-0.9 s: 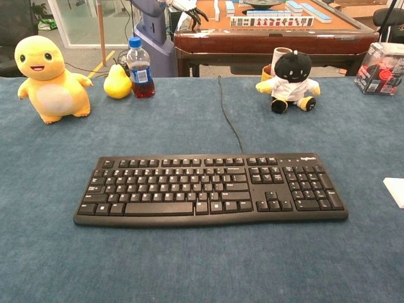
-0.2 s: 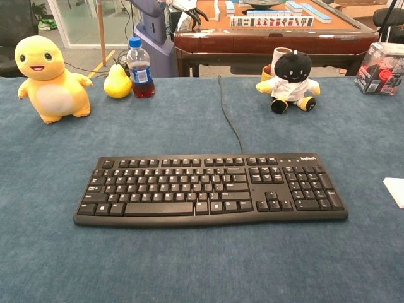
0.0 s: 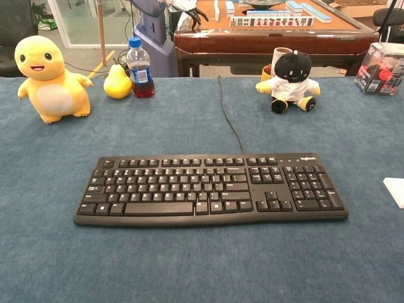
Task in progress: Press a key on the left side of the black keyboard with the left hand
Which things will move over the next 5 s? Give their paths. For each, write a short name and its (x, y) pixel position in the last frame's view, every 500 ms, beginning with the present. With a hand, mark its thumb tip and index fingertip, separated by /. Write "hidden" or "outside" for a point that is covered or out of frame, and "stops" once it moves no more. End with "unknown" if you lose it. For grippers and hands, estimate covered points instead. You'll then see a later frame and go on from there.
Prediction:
left robot hand: outside (0, 163)/(28, 144) (31, 167)/(76, 149) (54, 165)/(93, 156) (66, 164)/(100, 157) (78, 169)/(111, 163) (84, 174)/(116, 168) (80, 178)/(111, 173) (80, 180)/(110, 175) (65, 161)/(100, 152) (23, 148)/(42, 128)

